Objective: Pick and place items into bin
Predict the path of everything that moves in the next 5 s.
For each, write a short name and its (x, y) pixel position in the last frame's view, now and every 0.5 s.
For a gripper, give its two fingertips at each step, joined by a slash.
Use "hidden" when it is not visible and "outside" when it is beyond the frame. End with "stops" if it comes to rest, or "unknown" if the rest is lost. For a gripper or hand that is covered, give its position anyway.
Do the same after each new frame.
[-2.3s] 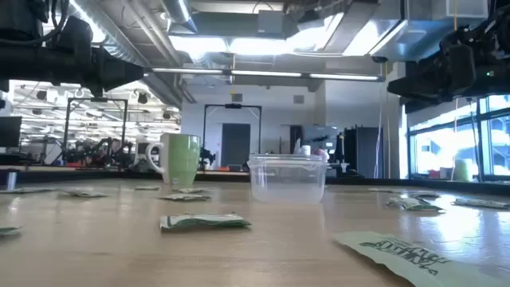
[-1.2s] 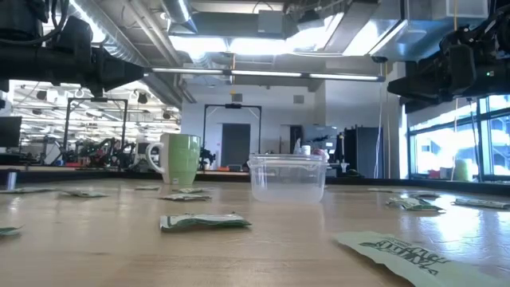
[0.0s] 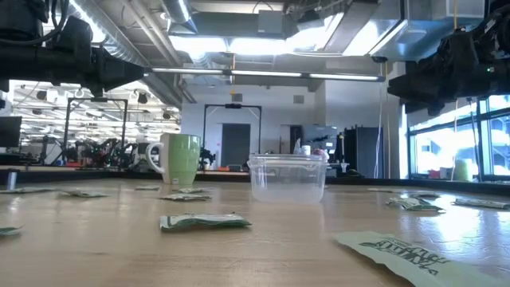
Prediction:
green sachet: (424, 195) (424, 195) (424, 195) (424, 196) (425, 198) (413, 190) (338, 128) (290, 123) (286, 172) (287, 191) (287, 191)
robot's right gripper: (387, 83)/(386, 90) (380, 75)/(380, 82) (385, 124)/(388, 130) (417, 169)/(419, 172) (422, 190)/(423, 189) (425, 196)/(425, 196) (328, 116)/(328, 116) (300, 132)/(300, 132) (292, 161)/(291, 161) (297, 149)/(292, 148) (343, 91)/(340, 94)

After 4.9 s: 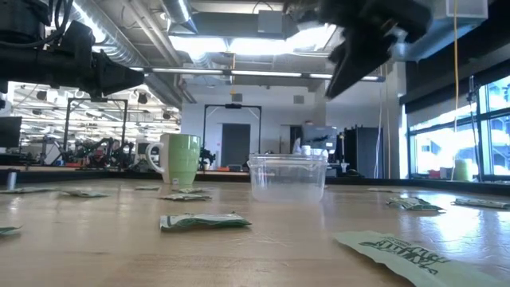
green sachet: (385, 191) (385, 191) (385, 191) (385, 189) (372, 170) (313, 116) (300, 156) (290, 189) stops
robot's right gripper: (333, 95)/(329, 98) (373, 135)/(375, 136) (393, 177)/(397, 175) (398, 195)/(400, 193) (385, 174)/(385, 174) (319, 107)/(319, 107) (300, 170)/(300, 170) (305, 156)/(302, 153) (307, 112)/(306, 111) (315, 166)/(316, 165) (324, 188)/(325, 187)

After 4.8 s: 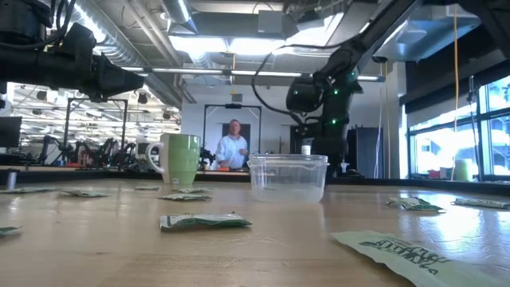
green sachet: (318, 187) (318, 187) (321, 152) (309, 165) (297, 177) (292, 188) stops
green sachet: (482, 203) (482, 203) (482, 203) (482, 203) (482, 203) (482, 203) (482, 203) (482, 203) (482, 203) (468, 197) (392, 174)
robot's right gripper: (323, 185)/(323, 183) (325, 188)/(325, 188) (325, 151)/(325, 151) (302, 136)/(302, 136) (298, 159)/(297, 159) (319, 152)/(317, 153) (418, 129)/(413, 130) (472, 162)/(469, 161) (496, 193)/(492, 192) (506, 210)/(504, 209) (398, 130)/(398, 130)

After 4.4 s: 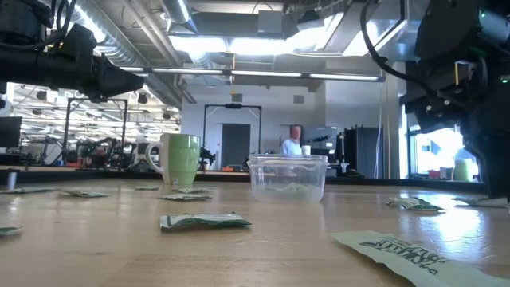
green sachet: (483, 202) (408, 179) (332, 156) (288, 151) (290, 177) (291, 184) stops
green sachet: (414, 204) (414, 204) (414, 204) (414, 204) (414, 204) (414, 204) (415, 203) (403, 190) (332, 143) (276, 113) (278, 146)
robot's right gripper: (506, 210)/(503, 209) (443, 160)/(443, 160) (294, 80)/(294, 80) (298, 164)/(298, 164) (306, 154)/(304, 153) (384, 136)/(378, 137) (412, 195)/(406, 193) (415, 203)/(414, 203) (350, 132)/(350, 132) (277, 121)/(277, 121) (283, 156)/(283, 155)

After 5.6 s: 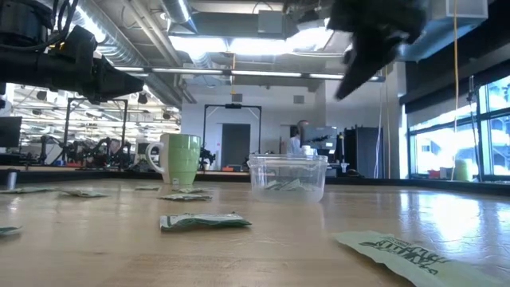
green sachet: (147, 188) (147, 188) (147, 188) (147, 188) (147, 188) (146, 188) (155, 180) (208, 143) (272, 133) (276, 158) (279, 184)
robot's left gripper: (143, 89)/(143, 85) (143, 61)/(140, 55) (163, 71)/(159, 66) (174, 121)/(170, 119) (149, 170)/(145, 171) (142, 189)/(139, 191) (138, 191)/(138, 191) (217, 118)/(217, 118) (281, 138)/(281, 138) (268, 152)/(266, 151) (215, 148)/(213, 149)
robot's right gripper: (339, 97)/(337, 100) (389, 68)/(385, 73) (393, 57)/(389, 63) (394, 57)/(389, 63) (394, 58)/(389, 64) (394, 58)/(389, 64) (395, 60)/(390, 66) (395, 60)/(390, 66) (395, 60)/(390, 65) (395, 61)/(390, 66) (397, 68)/(392, 73)

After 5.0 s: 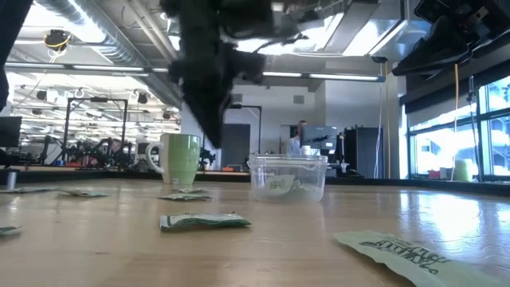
green sachet: (190, 191) (190, 191) (190, 191) (210, 161) (259, 138) (282, 154) (281, 177) (281, 182) stops
green sachet: (185, 197) (185, 197) (185, 197) (185, 197) (185, 197) (185, 197) (185, 197) (185, 197) (185, 197) (206, 174) (232, 146)
robot's left gripper: (215, 148)/(213, 149) (192, 182)/(191, 183) (190, 190)/(190, 191) (192, 172)/(192, 172) (271, 115)/(271, 115) (278, 148)/(278, 148) (263, 145)/(261, 144) (203, 147)/(198, 146) (210, 178)/(206, 179) (203, 197)/(200, 198) (187, 189)/(187, 189)

